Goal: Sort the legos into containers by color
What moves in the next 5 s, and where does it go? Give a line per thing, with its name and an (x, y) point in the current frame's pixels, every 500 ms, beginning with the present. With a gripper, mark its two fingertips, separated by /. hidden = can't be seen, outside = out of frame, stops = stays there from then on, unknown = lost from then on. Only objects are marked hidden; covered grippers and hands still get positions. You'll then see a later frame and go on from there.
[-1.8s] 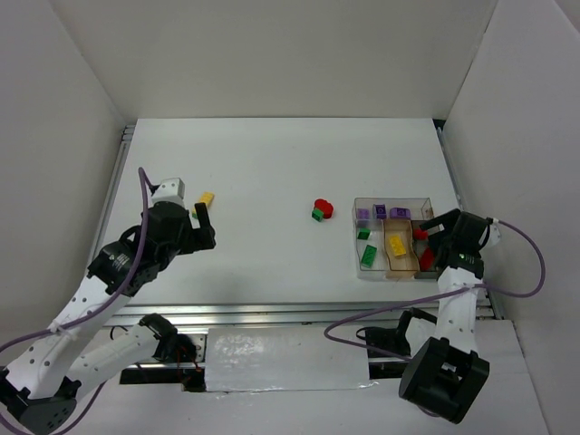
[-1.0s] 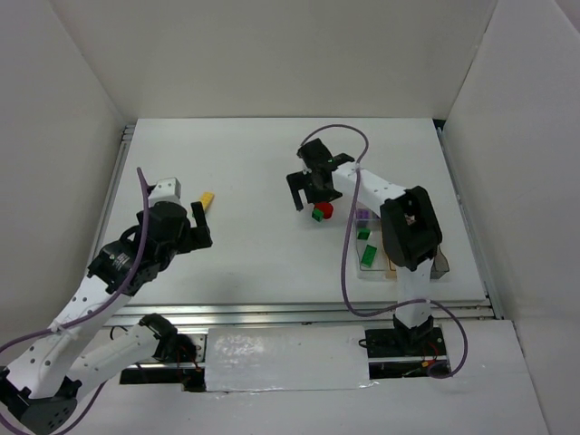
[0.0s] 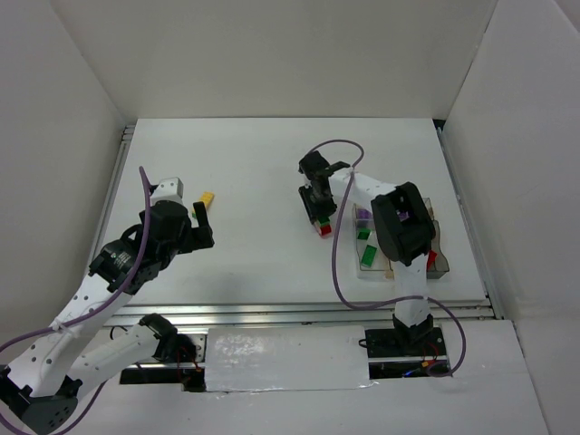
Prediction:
red flower-shaped lego: (323, 227) (307, 222) (277, 240) (269, 243) (264, 242) (260, 243) (260, 245) (232, 220) (235, 221) (273, 234) (295, 248)
small rounded green lego: (324, 220) (313, 217) (292, 236) (286, 242) hidden (275, 241) (275, 242) (344, 227) (364, 238) hidden hidden
robot's left gripper: (176, 234)/(210, 229) (188, 235)/(220, 231) (256, 236)/(267, 251) (267, 235)/(270, 251) (265, 239)/(268, 246) (262, 243)/(264, 252) (262, 242)/(264, 251) (229, 216)/(239, 219) (232, 222)/(242, 225) (269, 227)/(276, 231) (297, 249)/(299, 257)
robot's right gripper: (312, 222)/(322, 219) (295, 213)/(304, 211) (266, 220)/(269, 217) (255, 231)/(256, 225) (259, 232)/(263, 217) (280, 245)/(280, 226) (273, 248)/(273, 240) (339, 218)/(348, 220) (363, 237)/(385, 251) (328, 236)/(348, 239) (295, 258)/(299, 245)

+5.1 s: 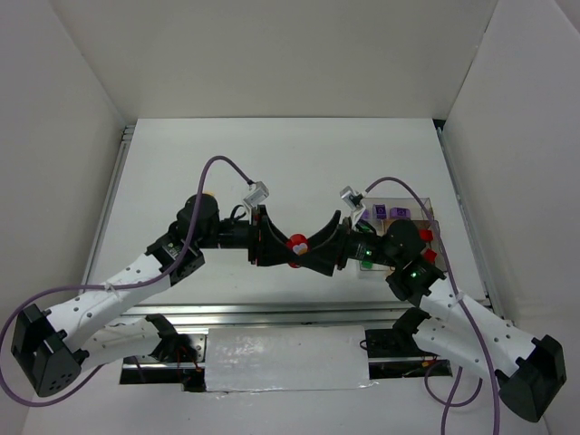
red flower-shaped lego: (297, 250) (295, 250) (314, 231) (333, 213) hidden hidden hidden hidden hidden hidden hidden
long yellow lego plate: (203, 203) (203, 203) hidden hidden hidden hidden (203, 203) (203, 203) (203, 205) (221, 207) (289, 216)
small square green lego: hidden hidden hidden hidden hidden hidden hidden (198, 215) (204, 215) (222, 218) (283, 239)
robot's left gripper: (297, 249)/(299, 257) (296, 249)/(297, 257) (292, 244)/(297, 262) (226, 220)/(256, 222) (220, 228)/(251, 230) (217, 230)/(248, 230) (183, 226)/(212, 212) (188, 200)/(216, 192) (195, 212)/(211, 208) (212, 212)/(222, 208) (285, 224)/(288, 232)
robot's right gripper: (294, 257)/(297, 246) (295, 256)/(296, 238) (293, 246)/(294, 239) (418, 219)/(425, 228) (440, 233)/(446, 244) (425, 216)/(443, 242) (373, 202)/(397, 217) (350, 211)/(373, 217) (346, 215)/(368, 218) (343, 219)/(363, 220) (329, 244)/(334, 234)

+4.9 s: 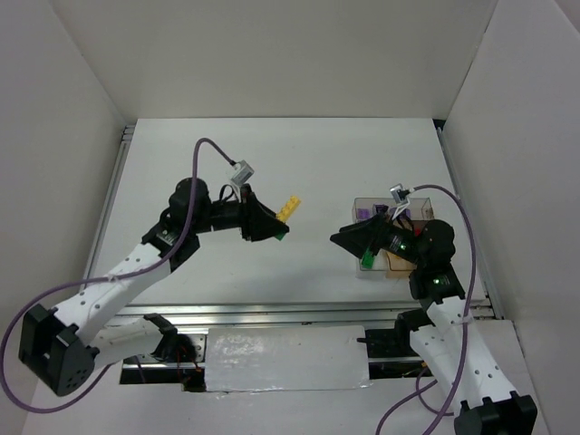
long yellow lego plate: (286, 212) (302, 234) (309, 238) (305, 242) (304, 251) (303, 256) (300, 249) (296, 242) (296, 243) (296, 242) (274, 235)
small square green lego: (280, 235) (293, 259) (301, 262) (304, 260) (305, 266) (306, 270) (304, 264) (302, 257) (303, 257) (306, 254) (331, 237)
robot's left gripper: (284, 220)/(288, 226) (303, 244)/(302, 253) (312, 249)/(312, 258) (307, 243)/(308, 267) (304, 249)/(305, 264) (306, 249)/(305, 267) (305, 251)/(304, 262) (298, 241)/(299, 253) (299, 243)/(300, 254) (300, 242)/(301, 253) (278, 234)/(281, 246)
robot's right gripper: (332, 236)/(340, 229) (330, 251)/(327, 230) (309, 235)/(309, 229) (300, 236)/(302, 226) (298, 255)/(298, 245) (299, 251)/(299, 241) (298, 250)/(297, 238) (313, 268)/(315, 238) (305, 266)/(302, 244) (299, 260)/(298, 253) (323, 239)/(327, 231)

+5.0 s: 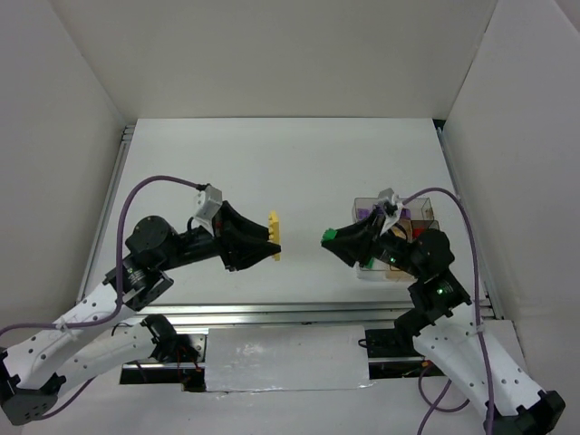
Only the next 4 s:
long yellow lego plate: (275, 236) (267, 230) (282, 226) (369, 223) (411, 236) (404, 253) (401, 257) stops
small square green lego: (329, 237) (359, 233) (366, 251) (366, 256) stops
robot's left gripper: (277, 234)/(281, 246) (263, 230)/(271, 238) (271, 231)/(279, 237) (362, 228)/(370, 233) (408, 237)/(415, 240) (401, 236)/(414, 240) (371, 223)/(394, 230) (208, 176)/(244, 169) (97, 223)/(136, 207)
robot's right gripper: (323, 239)/(327, 231) (369, 227)/(379, 232) (361, 224)/(388, 238) (432, 201)/(450, 221) (435, 212)/(453, 232) (429, 216)/(448, 233) (422, 218)/(443, 233) (408, 214)/(440, 222) (434, 239)/(470, 241)

